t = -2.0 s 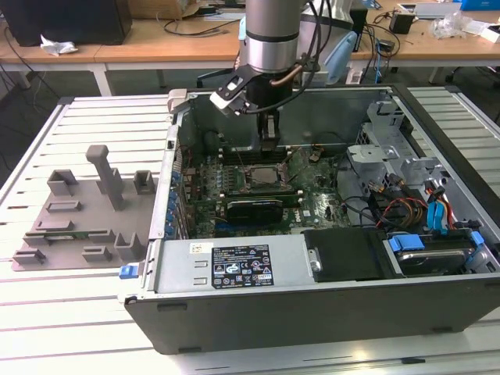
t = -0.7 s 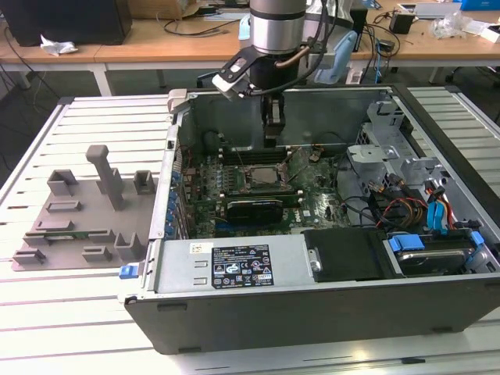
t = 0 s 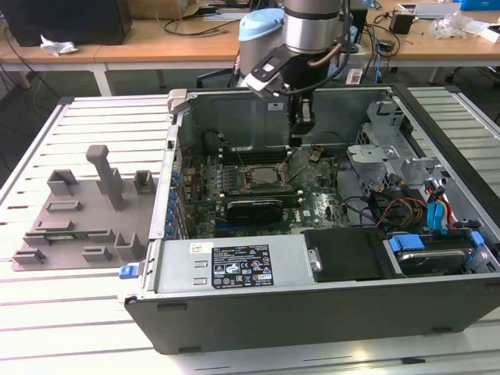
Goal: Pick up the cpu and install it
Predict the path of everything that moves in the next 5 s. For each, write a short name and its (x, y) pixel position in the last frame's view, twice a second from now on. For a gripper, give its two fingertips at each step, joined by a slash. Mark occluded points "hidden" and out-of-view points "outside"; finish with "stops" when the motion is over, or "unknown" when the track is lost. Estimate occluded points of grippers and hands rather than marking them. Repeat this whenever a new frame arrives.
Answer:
metal CPU socket retention bracket: (295, 165) (295, 165) (295, 165) (295, 165) (295, 165) (295, 165) (295, 165) (291, 164) (286, 162) (283, 162) (278, 164)
gripper: (297, 147)/(297, 147) (313, 146)/(313, 146) (315, 146)/(314, 146) (316, 150)/(316, 150) (316, 155)/(316, 155) (315, 159)/(315, 158) (315, 159)/(315, 159) (310, 159)/(310, 159) (302, 159)/(302, 159) (294, 159)/(294, 159) (291, 160)/(291, 159)

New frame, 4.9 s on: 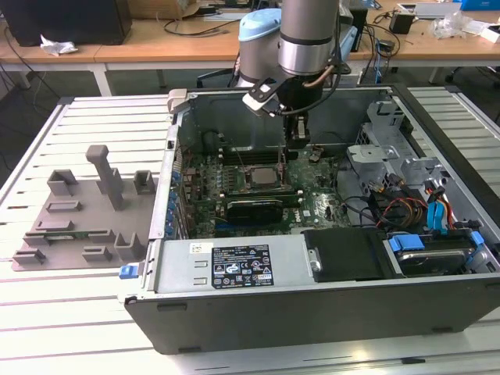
metal CPU socket retention bracket: (280, 162) (269, 172) (264, 176) stops
gripper: (291, 160)/(291, 159) (291, 160)/(291, 159) (288, 160)/(288, 160) (282, 161)/(282, 161) (276, 163)/(276, 163) stops

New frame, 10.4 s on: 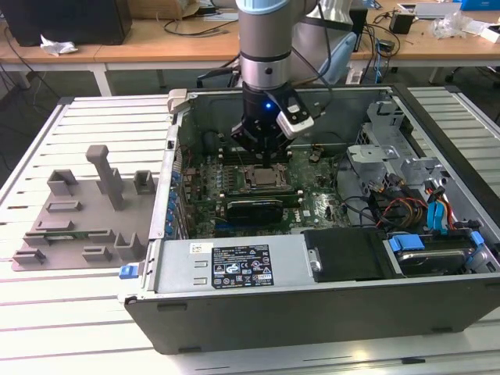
gripper: (267, 167)/(267, 167) (264, 169)/(263, 169) (260, 172)/(260, 172) (255, 174)/(255, 174) (253, 175)/(253, 175) (252, 175)/(252, 175) (252, 175)/(252, 175) (256, 175)/(256, 175) (257, 175)/(256, 175) (256, 175)/(256, 175) (252, 175)/(252, 175)

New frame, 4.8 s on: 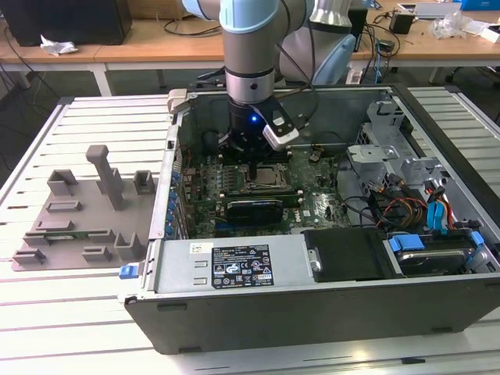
gripper: (254, 175)/(253, 175) (251, 176)/(251, 176) (251, 176)/(251, 176) (253, 176)/(252, 176) (255, 176)/(254, 176) (255, 175)/(254, 175) (255, 171)/(254, 171) (255, 168)/(255, 168) (258, 167)/(257, 167) (265, 167)/(265, 167) (266, 169)/(266, 169)

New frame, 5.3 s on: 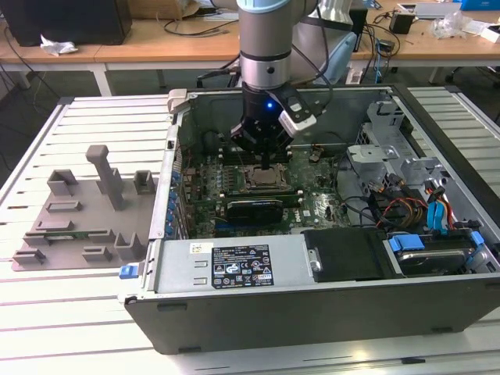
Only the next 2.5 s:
gripper: (266, 168)/(266, 168) (266, 162)/(266, 162) (267, 157)/(266, 157) stops

